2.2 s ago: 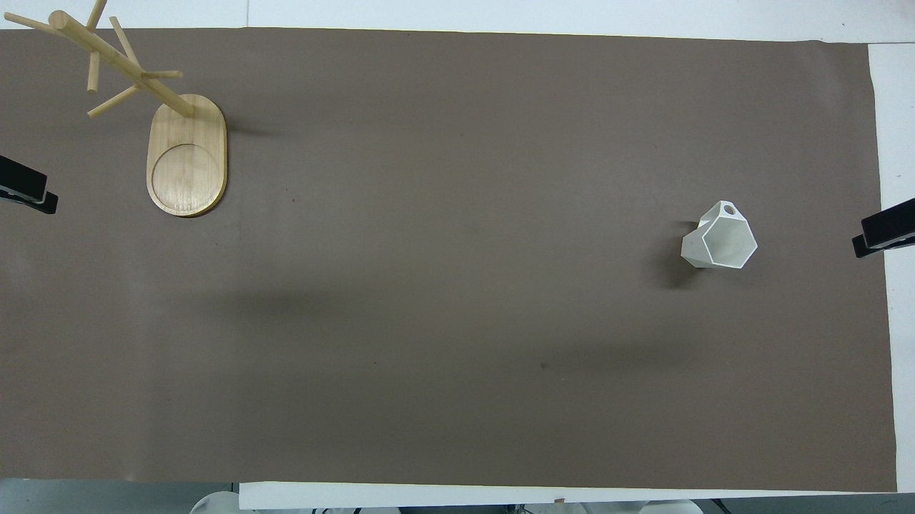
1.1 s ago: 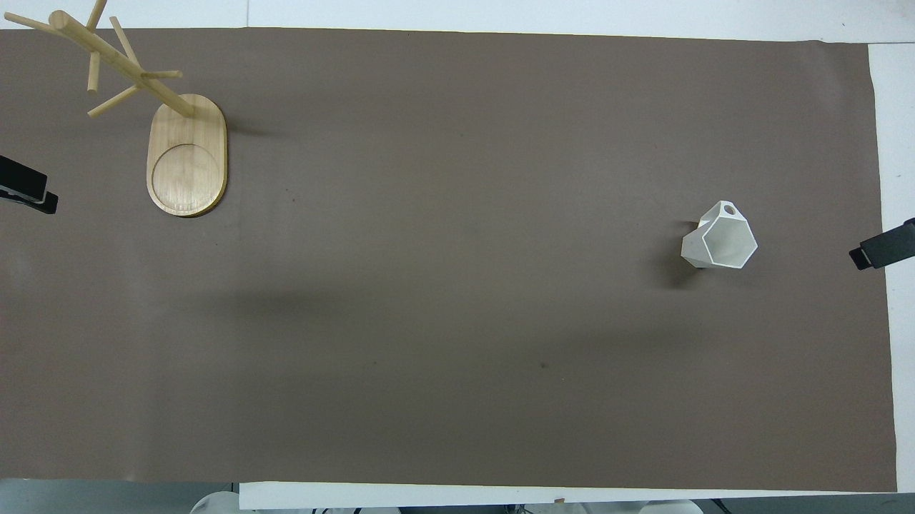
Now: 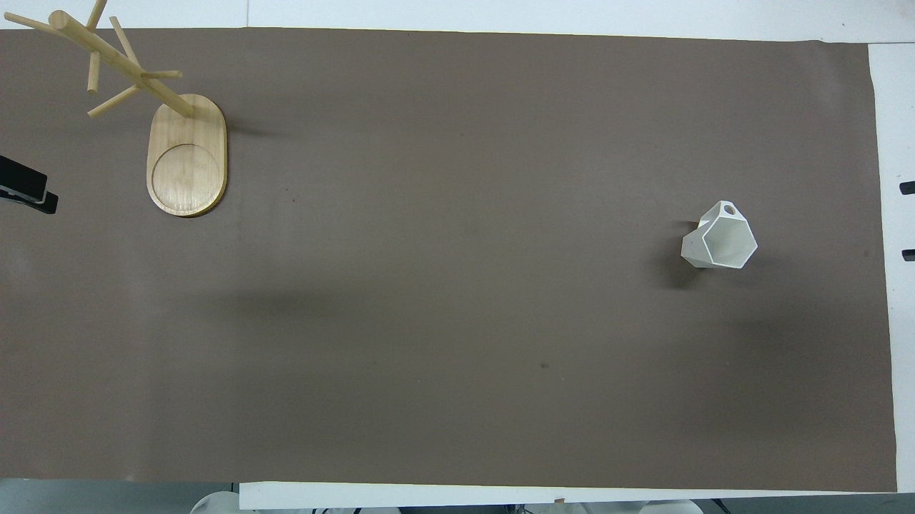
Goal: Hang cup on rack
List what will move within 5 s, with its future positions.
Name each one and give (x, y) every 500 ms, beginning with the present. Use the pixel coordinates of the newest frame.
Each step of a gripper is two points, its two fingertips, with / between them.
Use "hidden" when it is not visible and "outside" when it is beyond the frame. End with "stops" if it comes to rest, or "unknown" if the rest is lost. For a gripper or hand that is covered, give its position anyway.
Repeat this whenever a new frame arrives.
white hexagonal cup: (719, 237) (719, 237) (719, 237) (719, 237) (719, 237) (719, 237) (719, 236) (718, 236) (697, 219) (569, 183) (439, 174)
robot's left gripper: (49, 206)/outside (49, 206)/outside (49, 206)/outside (49, 206)/outside (49, 206)/outside (49, 206)/outside (49, 206)/outside (49, 206)/outside (54, 215)/outside (60, 208)/outside (175, 179)/(101, 196)
robot's right gripper: (899, 192)/(902, 254) (826, 218)/(832, 272) (766, 229)/(769, 281) (733, 228)/(737, 279) (723, 223)/(726, 274) (718, 219)/(720, 270) (706, 216)/(708, 267) (697, 222)/(699, 272) (676, 218)/(680, 260) (535, 158)/(536, 205) (418, 165)/(413, 210)

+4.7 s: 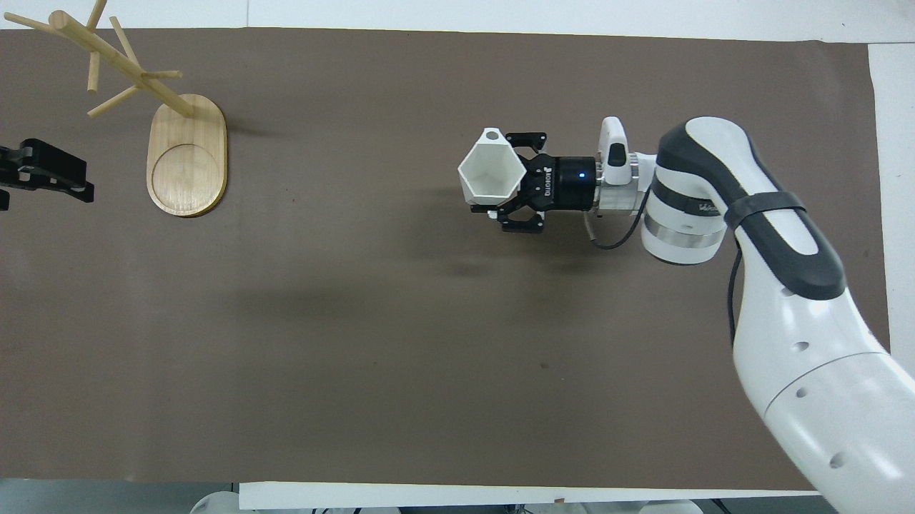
white hexagonal cup: (490, 168) (411, 178) (367, 194) (348, 201) (353, 201) (355, 201) (351, 194) (340, 160) (290, 139) (244, 127) (223, 116)
robot's left gripper: (86, 194)/(7, 203) (229, 181)/(157, 200) (331, 198)/(264, 218) (339, 199)/(288, 218) (324, 210)/(317, 213) (325, 211)/(323, 212) (325, 207)/(323, 208) (315, 175)/(313, 176) (260, 161)/(259, 162) (230, 154)/(229, 156) (190, 138)/(189, 140)
robot's right gripper: (471, 159)/(469, 205) (401, 165)/(392, 210) (349, 189)/(336, 234) (347, 187)/(333, 233) (348, 188)/(334, 234) (350, 189)/(336, 235) (359, 180)/(341, 237) (423, 159)/(411, 217) (582, 158)/(588, 217) (686, 181)/(696, 239) (740, 189)/(739, 246)

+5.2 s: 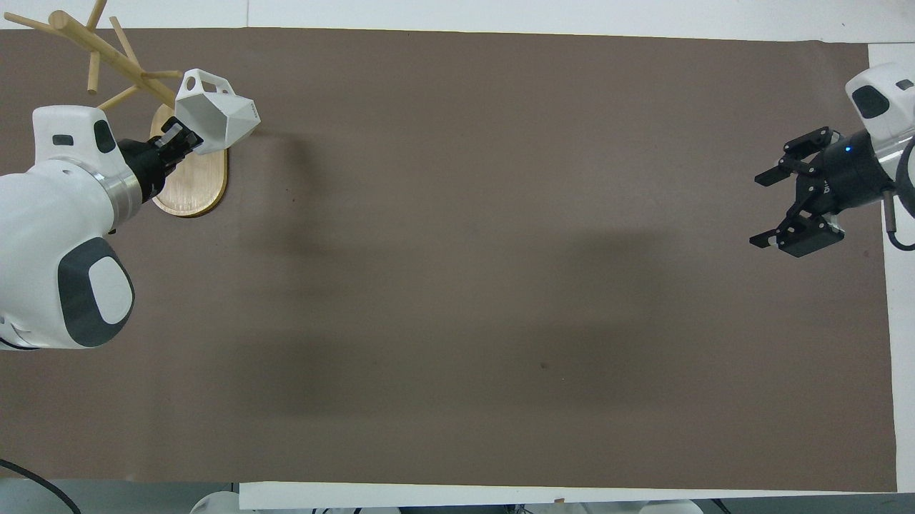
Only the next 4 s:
white hexagonal cup: (216, 111) (213, 101) (202, 100) (200, 100) (185, 103) (187, 102) (180, 89) (180, 95) (180, 97)
robot's left gripper: (194, 138)/(192, 140) (188, 125)/(186, 127) (174, 125)/(173, 127) (174, 126)/(173, 128) (160, 128)/(159, 130) (165, 125)/(160, 135) (174, 117)/(150, 160) (107, 169)/(53, 202) (46, 199)/outside
robot's right gripper: (765, 178)/(758, 235) (804, 157)/(774, 208) (873, 213)/(811, 246) outside/(845, 251) (913, 257)/(831, 253) stops

